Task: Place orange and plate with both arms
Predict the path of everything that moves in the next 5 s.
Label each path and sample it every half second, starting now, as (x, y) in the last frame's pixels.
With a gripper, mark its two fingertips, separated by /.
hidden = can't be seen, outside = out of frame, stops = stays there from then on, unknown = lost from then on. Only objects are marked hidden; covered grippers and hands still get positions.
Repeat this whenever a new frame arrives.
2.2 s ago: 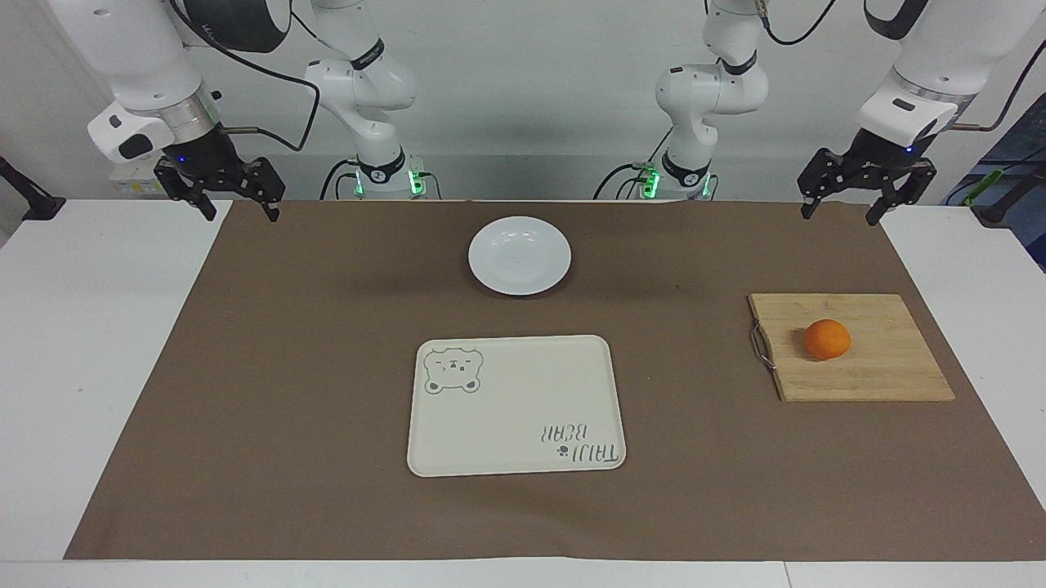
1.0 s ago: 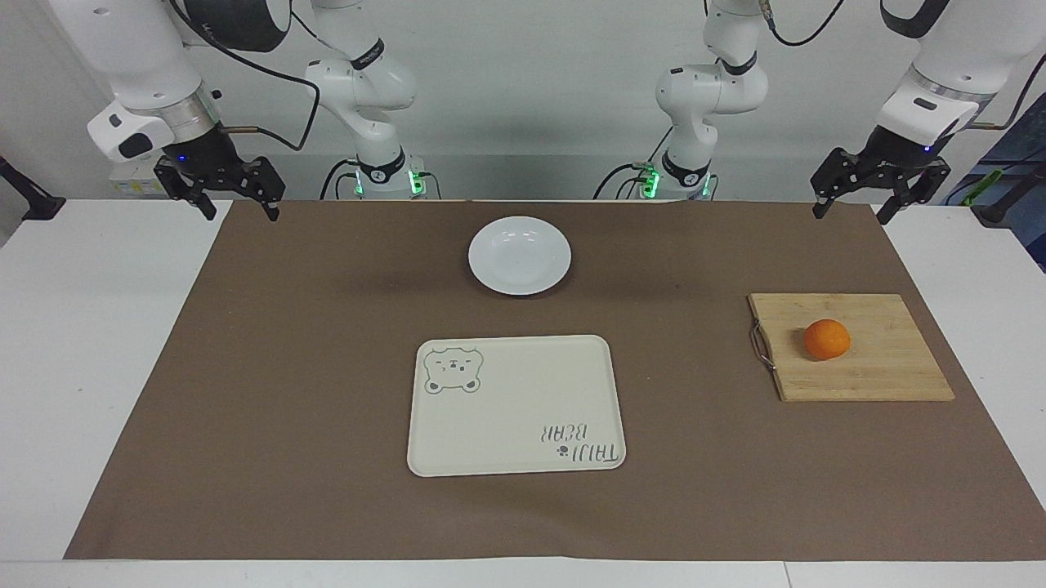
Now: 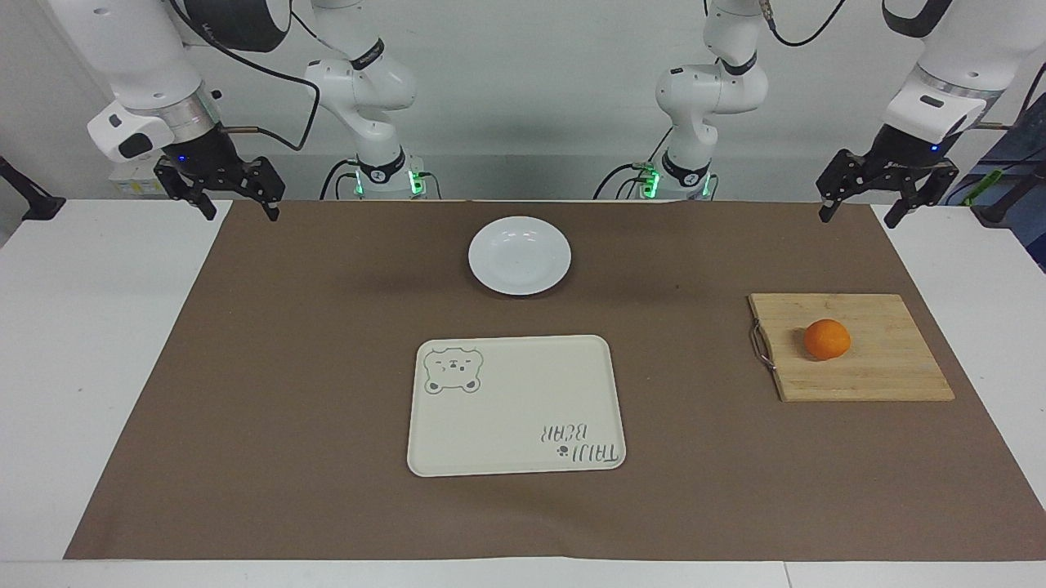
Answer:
orange: (827, 340) (827, 340) (827, 340) (827, 340) (828, 340) (834, 338) (823, 319) (740, 285) (627, 258) (540, 228) (507, 227)
robot's left gripper: (831, 218)/(892, 223) (869, 260)/(931, 266) (857, 310)/(912, 316) (817, 344)/(865, 350) (810, 340)/(856, 346) (817, 340)/(854, 345) (821, 317)/(862, 324) (729, 289)/(768, 296) (608, 254)/(645, 264) (518, 225)/(550, 236) (486, 220)/(515, 230)

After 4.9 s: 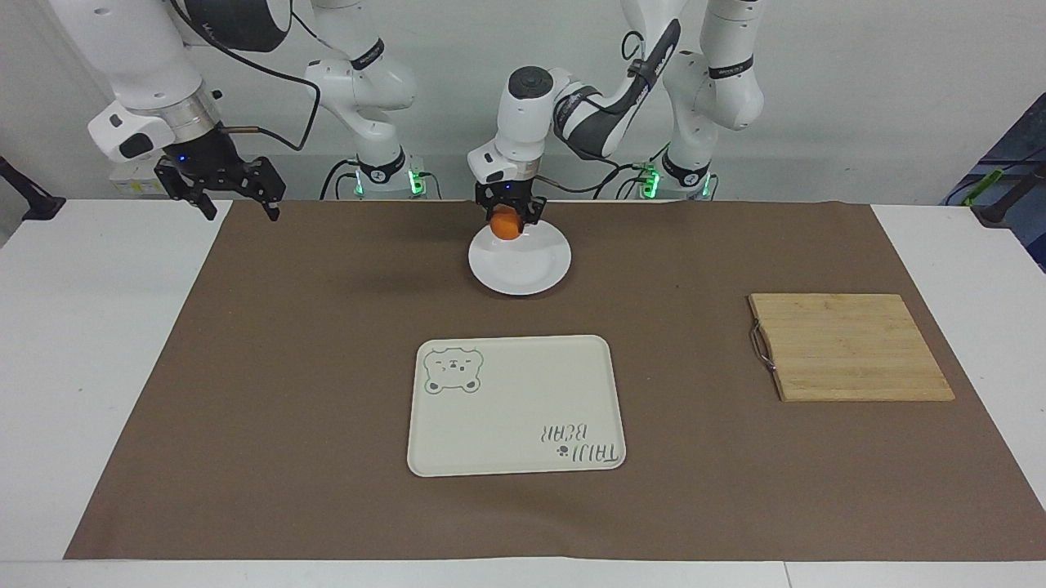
orange: (507, 224) (507, 238) stops
robot's left gripper: (487, 220)/(517, 231) (488, 236)/(518, 245) (490, 249)/(527, 260) (495, 256)/(536, 267) (563, 271)/(610, 281) (707, 266)/(762, 280) (773, 240)/(832, 251) (808, 228)/(868, 237) stops
robot's right gripper: (214, 214)/(273, 216) (228, 218)/(284, 218) (286, 248)/(334, 245) (368, 272)/(405, 265) (412, 273)/(444, 261) (441, 255)/(471, 241) (461, 249)/(486, 239) (476, 249)/(491, 244) (492, 249)/(495, 248) (488, 247)/(491, 247) (482, 244)/(485, 243)

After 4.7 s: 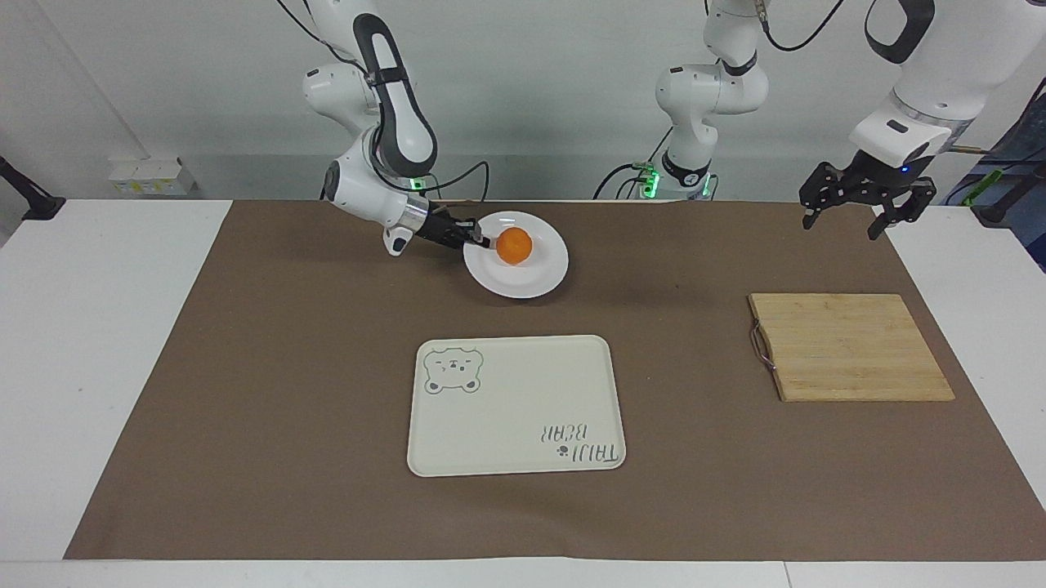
orange: (513, 245) (503, 247) (496, 291) (489, 336) (492, 376) (496, 384) (512, 397) stops
white plate: (515, 255) (507, 256) (501, 306) (497, 354) (497, 388) (502, 396) (518, 408) stops
robot's left gripper: (811, 225)/(872, 234) (811, 225)/(872, 233) (811, 225)/(871, 233) (810, 224)/(871, 233) (810, 224)/(871, 233) (809, 224)/(870, 233) (808, 223)/(869, 232) (806, 223)/(867, 232) (806, 223)/(867, 232) (804, 223)/(865, 232) (789, 222)/(850, 233)
robot's right gripper: (486, 245)/(488, 244) (477, 247)/(479, 246) (466, 276)/(468, 275) (465, 336)/(467, 336) (466, 367)/(468, 367) (467, 375)/(469, 375) (472, 384)/(484, 384) (401, 380)/(435, 373) (291, 358)/(339, 351) (229, 278)/(286, 272) (208, 221)/(269, 222)

